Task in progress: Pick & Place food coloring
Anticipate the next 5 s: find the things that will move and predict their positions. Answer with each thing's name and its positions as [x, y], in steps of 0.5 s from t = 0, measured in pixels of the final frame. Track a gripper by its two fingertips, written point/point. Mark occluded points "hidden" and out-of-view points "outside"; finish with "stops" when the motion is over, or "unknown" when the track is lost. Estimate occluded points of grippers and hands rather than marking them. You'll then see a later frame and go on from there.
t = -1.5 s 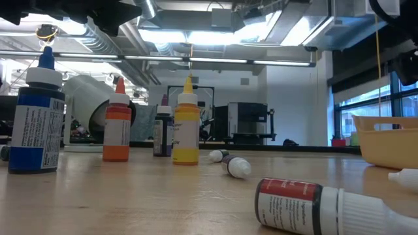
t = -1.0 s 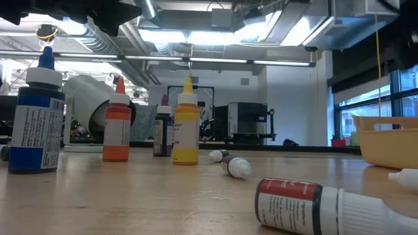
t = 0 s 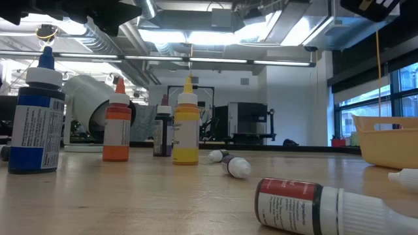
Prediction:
small white-capped dropper bottle: [414, 180] [414, 180] [414, 180] [414, 180] [414, 180] [412, 179] [408, 153] [404, 104] hidden hidden hidden
robot's right gripper: outside outside outside/[402, 103] outside outside outside outside outside/[412, 90] outside outside outside

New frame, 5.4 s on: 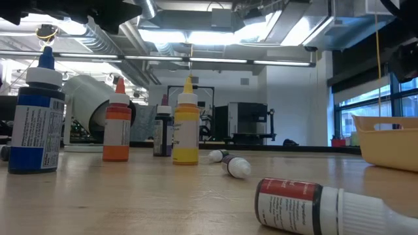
robot's left gripper: [141, 10]/outside [141, 10]/outside [141, 10]/outside [141, 10]/outside [141, 10]/outside [141, 9]/outside [142, 10]/outside [141, 10]/outside [148, 24]/[146, 8] [176, 72]/[180, 66] [178, 98]/[181, 95]
robot's right gripper: outside outside [381, 51]/[373, 69] [272, 37]/[265, 46] [275, 72]/[265, 77] [275, 41]/[264, 50] stops

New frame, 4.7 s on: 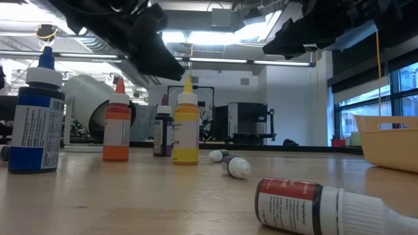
tall purple food coloring bottle: [163, 129] [163, 129] [162, 129] [172, 119] [224, 81] [287, 109] [291, 122] [288, 129] stops
robot's left gripper: [182, 79]/[185, 75] [175, 107]/[178, 106] [166, 115]/[168, 115] [171, 108]/[173, 108] [228, 59]/[231, 55] [292, 92]/[298, 88] [289, 106]/[294, 103] [290, 109]/[296, 106] [292, 110]/[298, 108] [291, 109]/[301, 106] [278, 38]/[284, 26]
robot's right gripper: [274, 43]/[264, 50] [275, 43]/[264, 51] [275, 44]/[264, 51] [275, 43]/[264, 51] outside/[310, 2] outside/[332, 2] outside/[333, 6] outside/[334, 7] outside/[335, 9] outside/[334, 9] outside/[324, 13]

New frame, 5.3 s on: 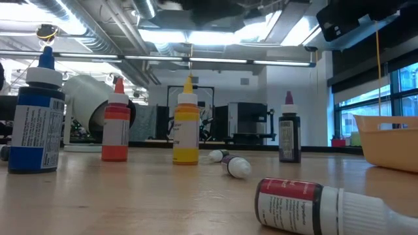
tall purple food coloring bottle: [289, 132] [289, 132] [289, 132] [289, 132] [290, 132] [302, 120] [359, 63] [406, 108] [416, 132] stops
robot's left gripper: [240, 8]/outside outside [165, 8]/outside stops
robot's right gripper: outside/[321, 14] outside/[314, 4] [300, 47]/[291, 61] [289, 91]/[282, 97] [292, 111]/[284, 114] [294, 110]/[290, 112] [360, 42]/[354, 50] [410, 84]/[404, 87] outside/[416, 109] [417, 108]/[410, 109] [405, 107]/[400, 108]

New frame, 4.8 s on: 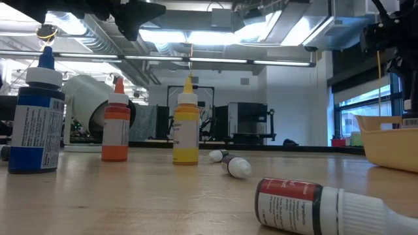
small green dropper bottle: [219, 156] [219, 156] [219, 156] [219, 156] [219, 156] [219, 156] [219, 156] [219, 156] [216, 156] [214, 156] [275, 87]
robot's right gripper: [417, 108]/[410, 109] outside/[414, 110] outside/[412, 110] outside/[407, 100] [339, 36]/[330, 46] [299, 47]/[289, 53] [232, 100]/[224, 101] [220, 142]/[210, 141] [226, 160]/[219, 158] [225, 160]/[221, 159] [251, 99]/[248, 102]

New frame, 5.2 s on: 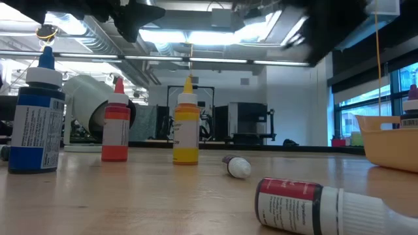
small green dropper bottle: [305, 54] [417, 67] hidden hidden hidden hidden hidden hidden hidden hidden hidden
robot's right gripper: [316, 59]/[311, 65] outside outside outside outside outside [317, 16]/[308, 26] [273, 21]/[263, 31] [216, 33]/[213, 47] [180, 84]/[179, 90] [185, 98]/[184, 101]

